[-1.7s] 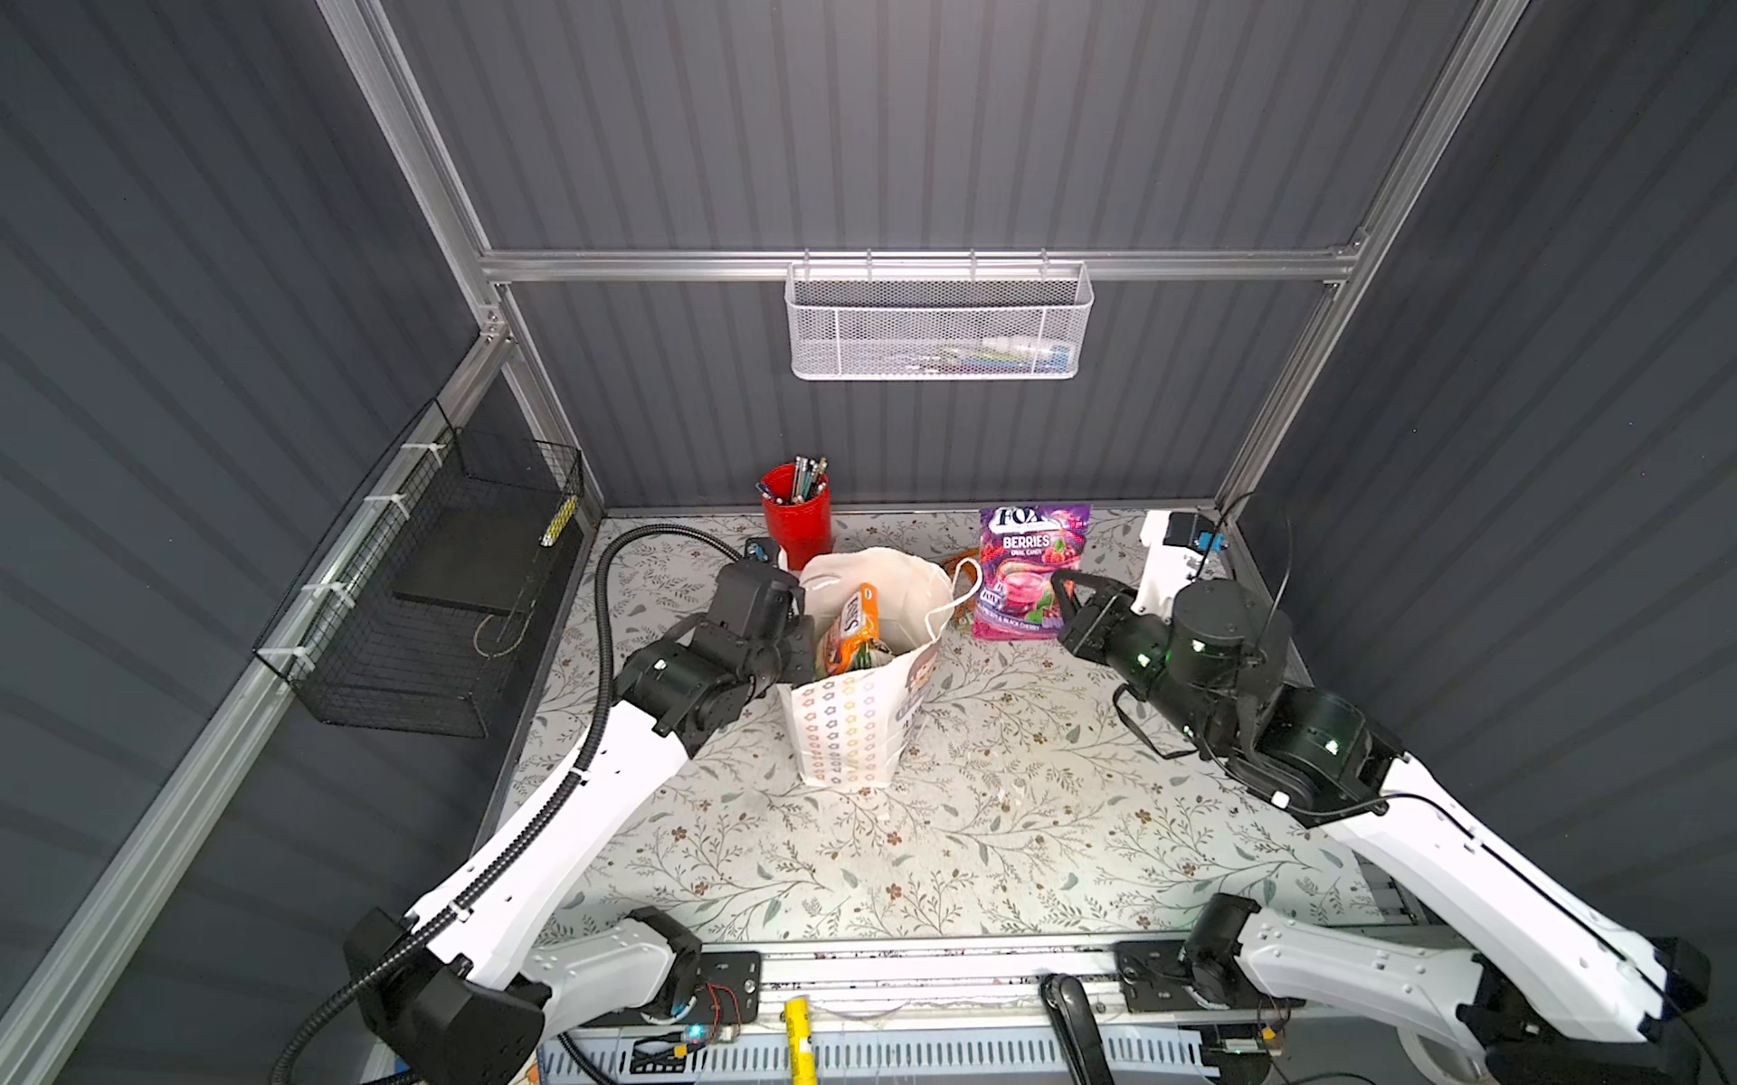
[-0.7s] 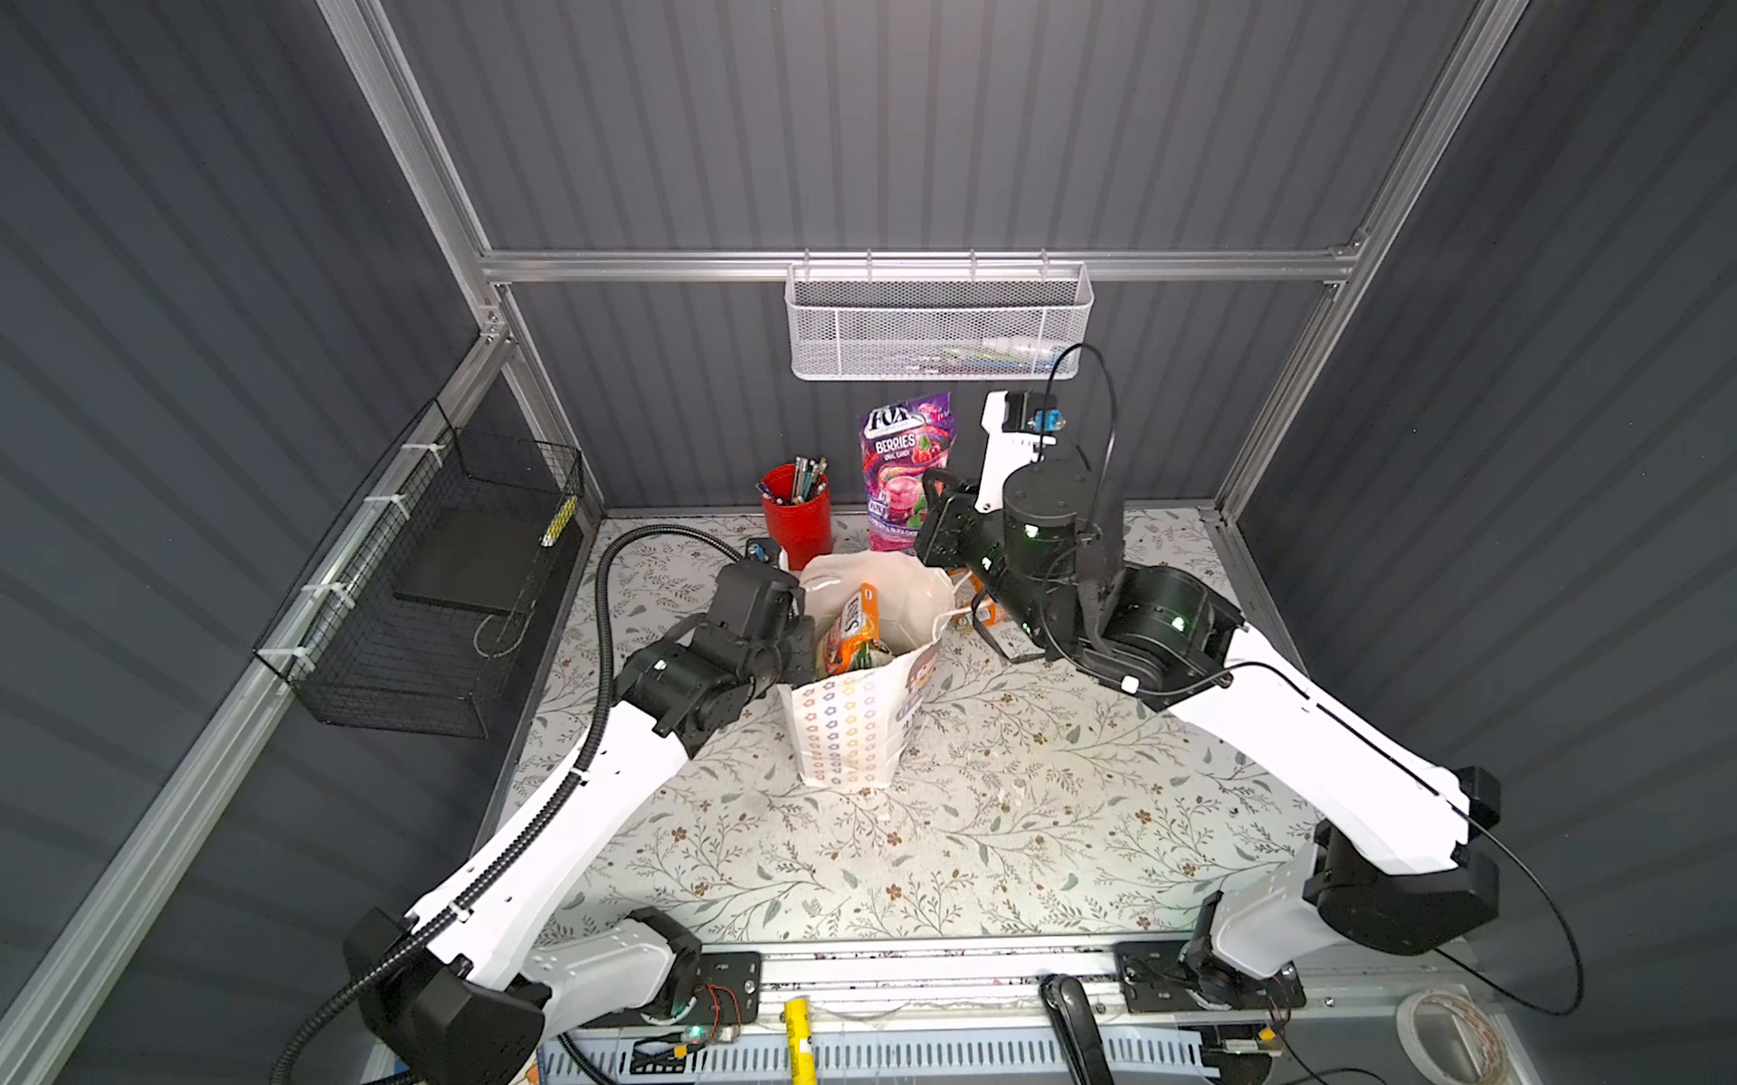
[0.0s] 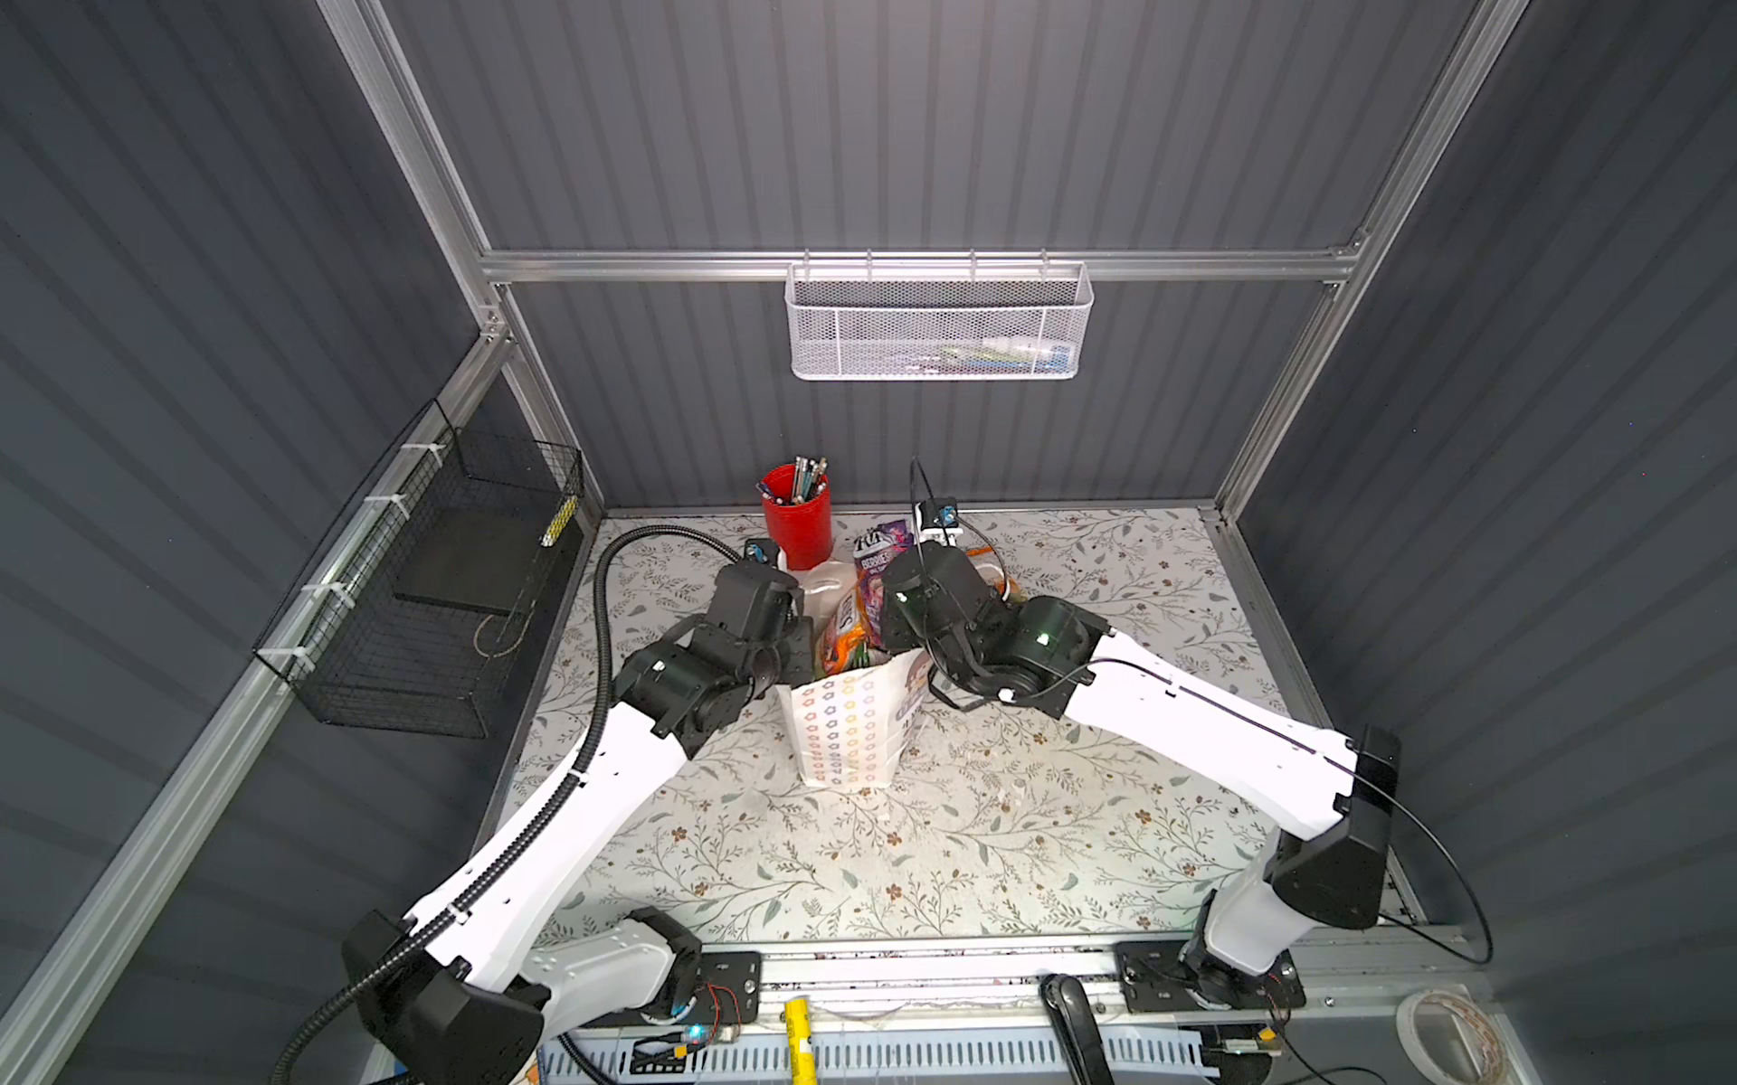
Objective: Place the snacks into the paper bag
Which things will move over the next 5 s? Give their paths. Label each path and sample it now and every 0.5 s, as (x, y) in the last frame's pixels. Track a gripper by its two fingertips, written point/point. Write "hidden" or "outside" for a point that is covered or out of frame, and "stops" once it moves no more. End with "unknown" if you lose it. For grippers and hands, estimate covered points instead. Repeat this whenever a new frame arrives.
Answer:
purple berry candy pouch: (885, 580) hidden hidden hidden hidden hidden (898, 629) stops
robot's right gripper: (899, 586)/(904, 586) (901, 608)/(906, 608) (895, 622)/(900, 622) (886, 604)/(891, 604) (876, 608)/(881, 608) (839, 604)/(872, 604) (878, 559)/(958, 551) (1050, 550)/(1120, 572) (1056, 589)/(1106, 626) (1012, 602)/(1046, 636) (1004, 584)/(1027, 610)

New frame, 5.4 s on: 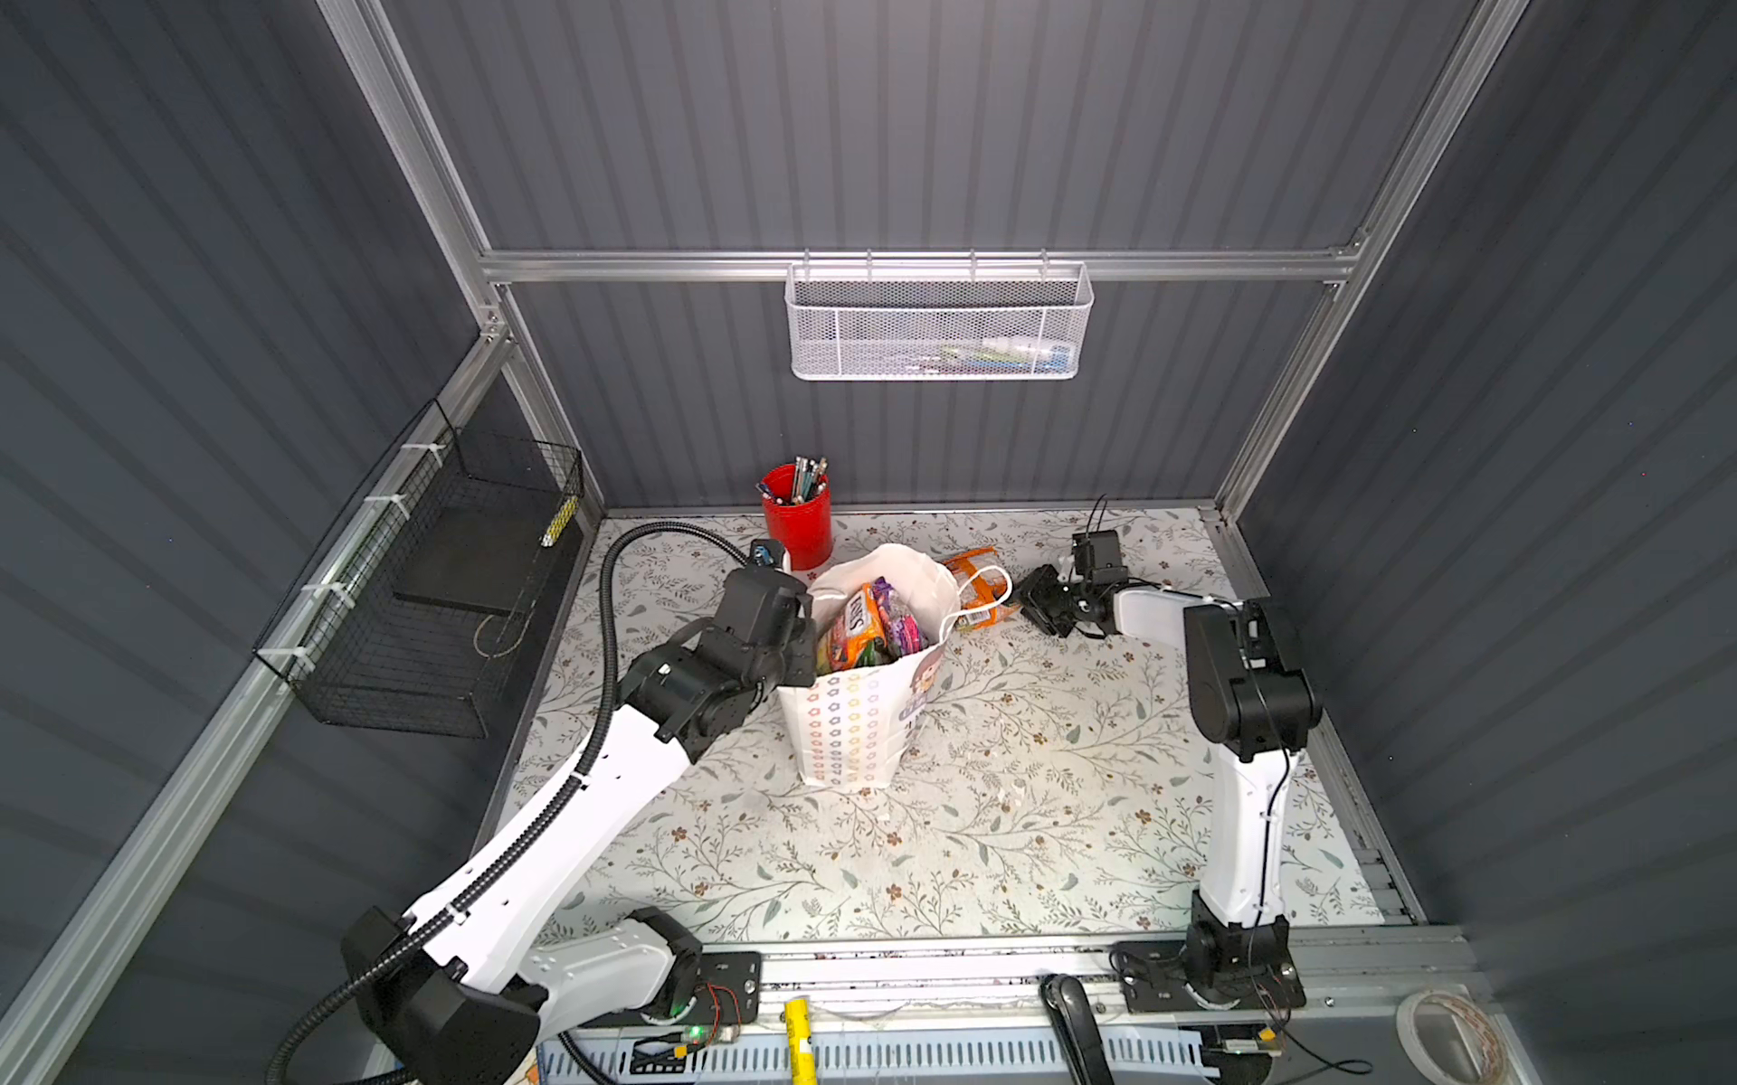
orange candy pouch: (977, 586) (977, 586) (988, 591) (1021, 576) (997, 527) (918, 538) (874, 584) (859, 597) (848, 597) (851, 605) (844, 643)
robot's right gripper: (1004, 593)/(1019, 611) (1008, 601)/(1011, 605) (1014, 601)/(1015, 602) (1038, 576)/(1039, 578) (1023, 514)/(1024, 515) (937, 527)/(939, 527) (883, 582)/(885, 581) (850, 571)/(852, 571) (856, 563)/(858, 563) (859, 560)/(861, 560) (839, 646)/(840, 646)

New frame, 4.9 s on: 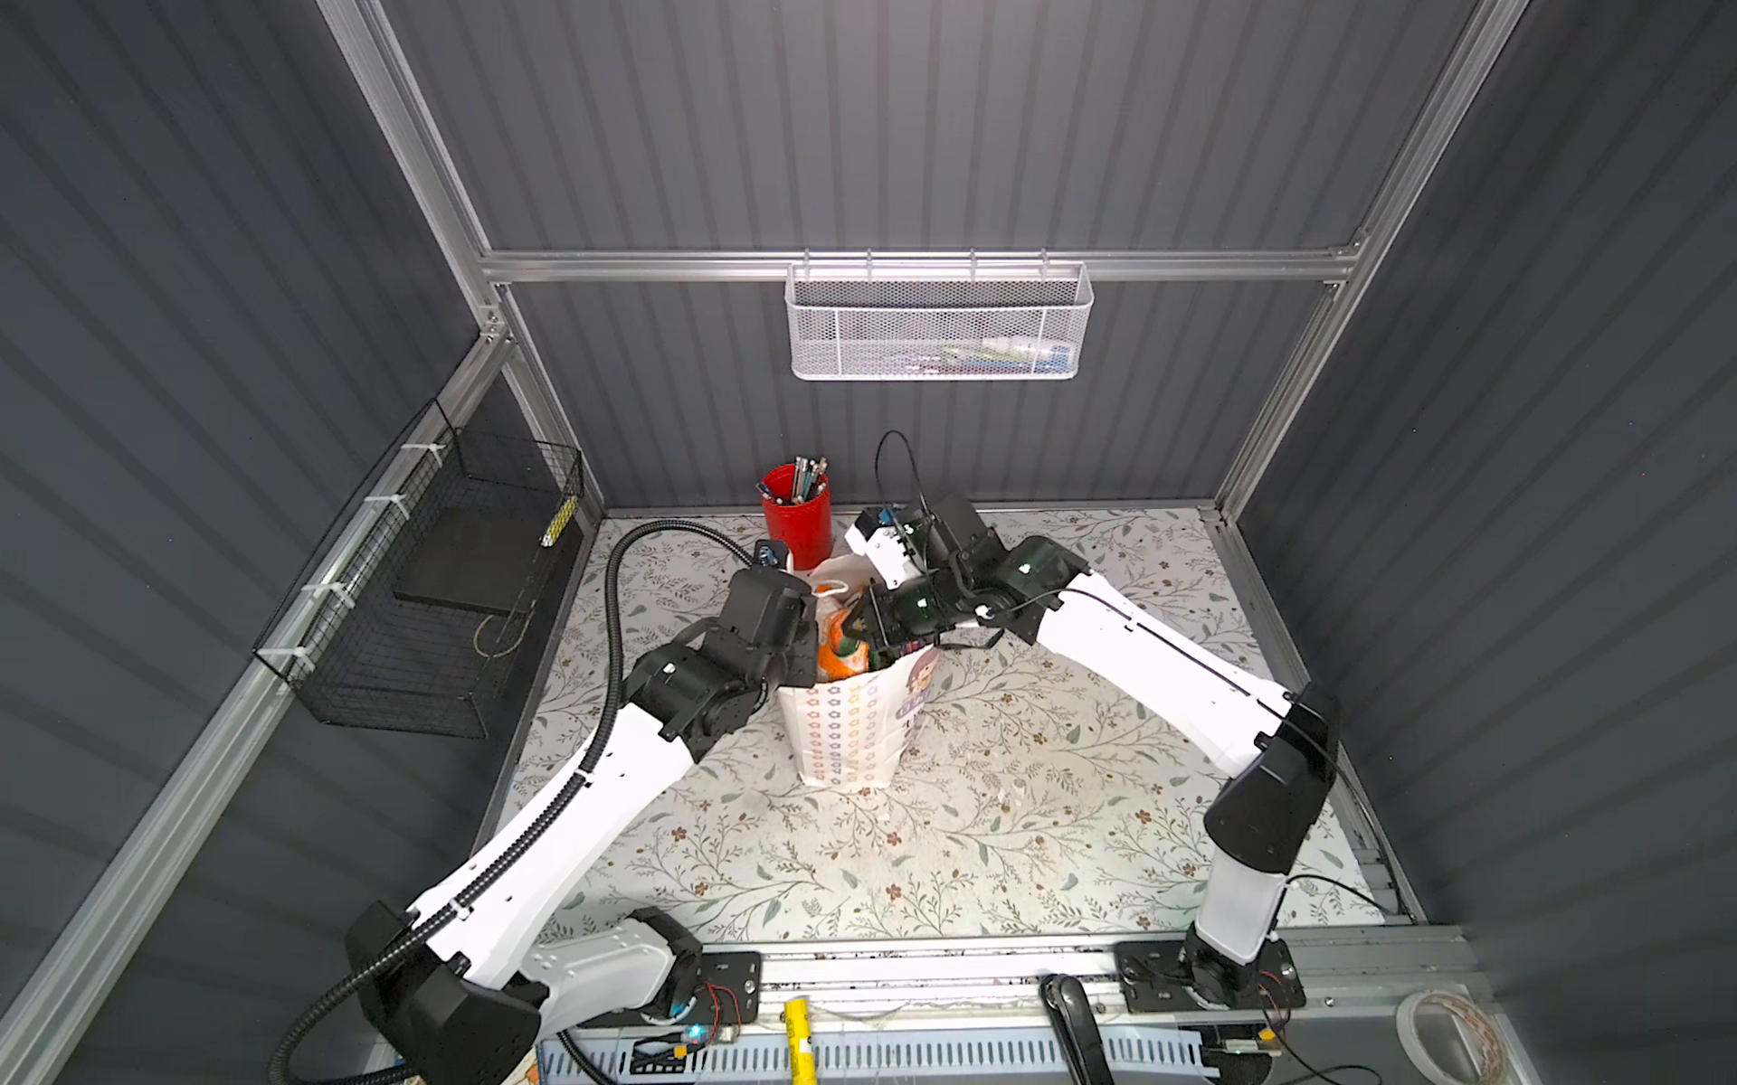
purple berry candy pouch: hidden hidden hidden (901, 627) (907, 628) (901, 626) (891, 624) (902, 630) (925, 586) (945, 590) (974, 600)
orange candy pouch: (844, 640) (843, 648) (843, 637) (849, 635) (860, 636) (854, 636) (840, 638) (844, 639) (879, 594) (893, 596) (923, 598)
white patterned paper bag: (860, 670) (858, 670) (859, 669) (863, 666) (872, 665) (865, 665) (856, 665) (863, 663) (888, 634) (913, 627) (939, 628)
robot's left gripper: (787, 632)/(788, 632) (788, 632)/(789, 632) (787, 630)/(788, 630) (781, 628)/(791, 628) (757, 622)/(811, 627) (726, 606)/(805, 609) (743, 599)/(802, 600) (765, 583)/(777, 583) (839, 507)/(840, 507) (868, 548)/(870, 548) (866, 518)/(867, 518)
robot's right gripper: (843, 631)/(845, 630) (835, 647)/(837, 646) (862, 629)/(897, 619) (883, 597)/(955, 573) (947, 613)/(1018, 610) (944, 605)/(975, 610) (968, 585)/(1023, 596) (952, 588)/(966, 589) (963, 486)/(965, 487) (982, 533)/(983, 534) (991, 521)/(993, 521)

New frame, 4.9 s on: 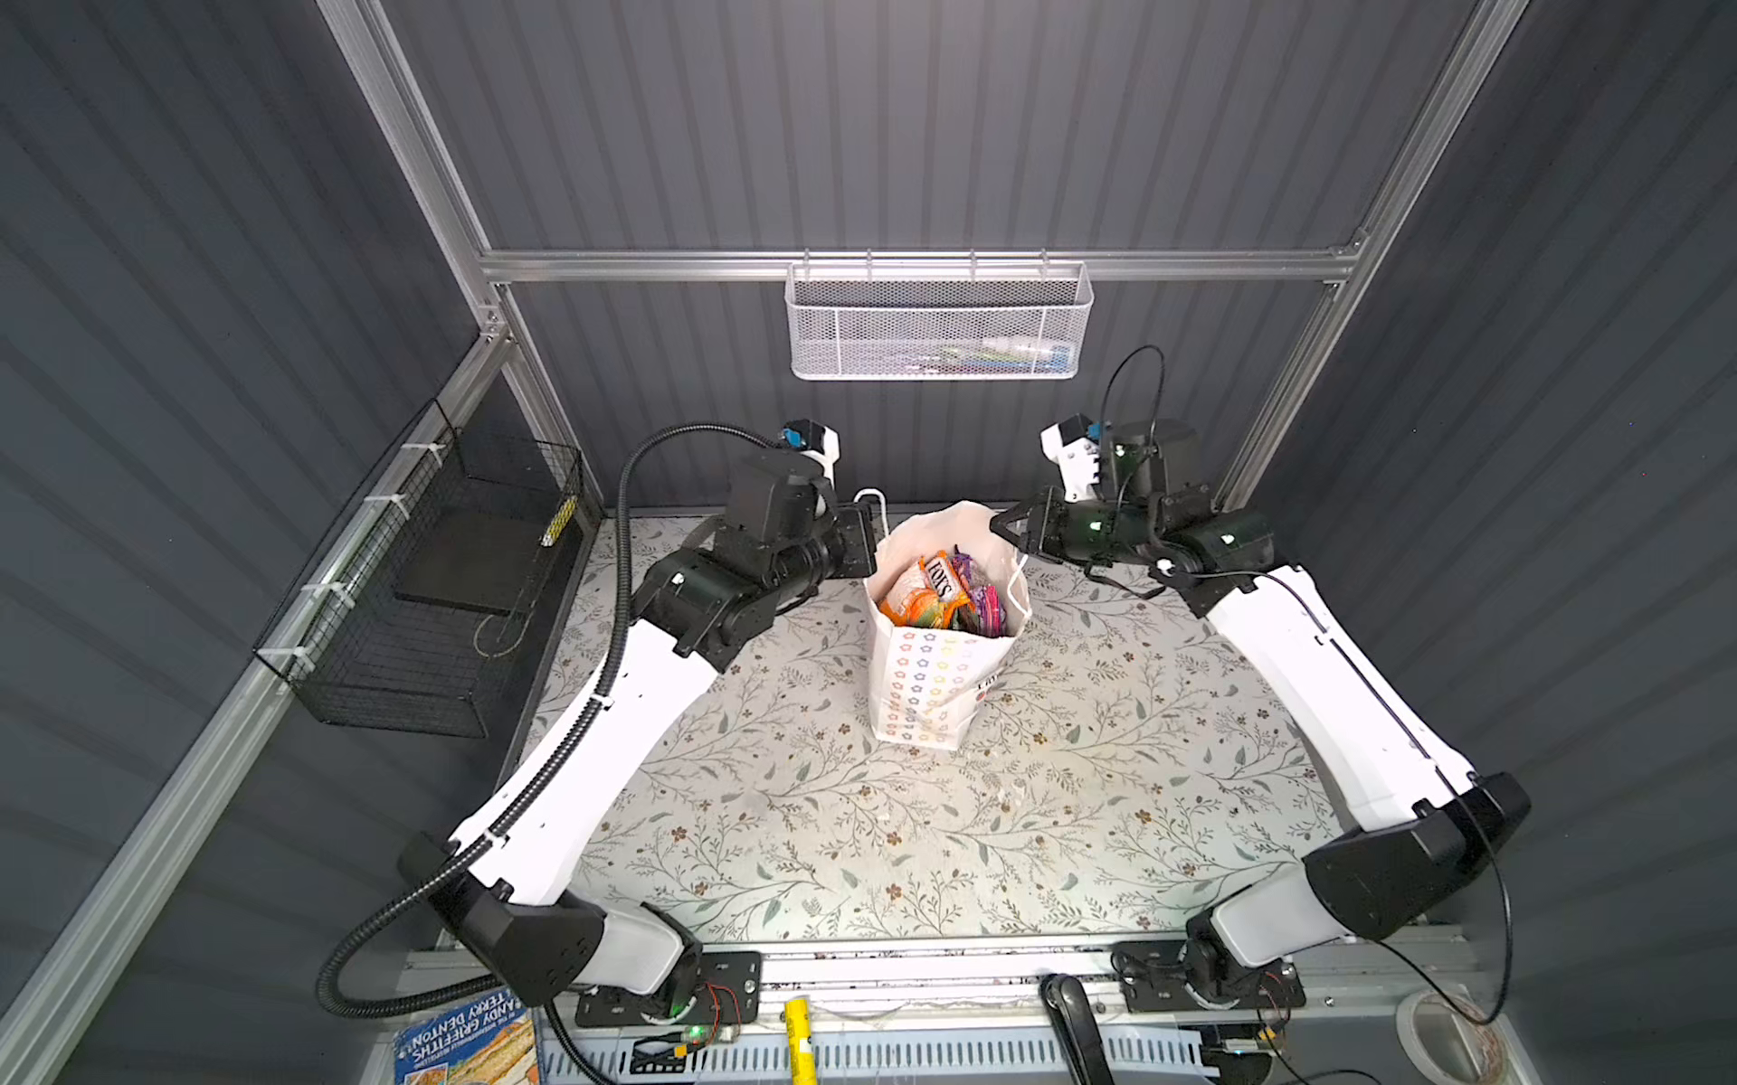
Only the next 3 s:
purple berry candy pouch: (977, 597) (958, 622) (951, 636) stops
orange candy pouch: (925, 594) (906, 626) (898, 643) stops
white patterned paper bag: (942, 624) (924, 654) (917, 671) stops
robot's left gripper: (868, 521)/(870, 521) (859, 562)/(860, 562) (796, 555)/(872, 547) (649, 636)/(735, 613) (649, 674)/(719, 657) (635, 687)/(699, 667) (651, 670)/(715, 657)
robot's right gripper: (989, 525)/(991, 525) (986, 553)/(989, 554) (998, 530)/(1039, 556) (1111, 607)/(1167, 628) (1125, 659)/(1197, 674) (1135, 657)/(1207, 668) (1143, 632)/(1210, 642)

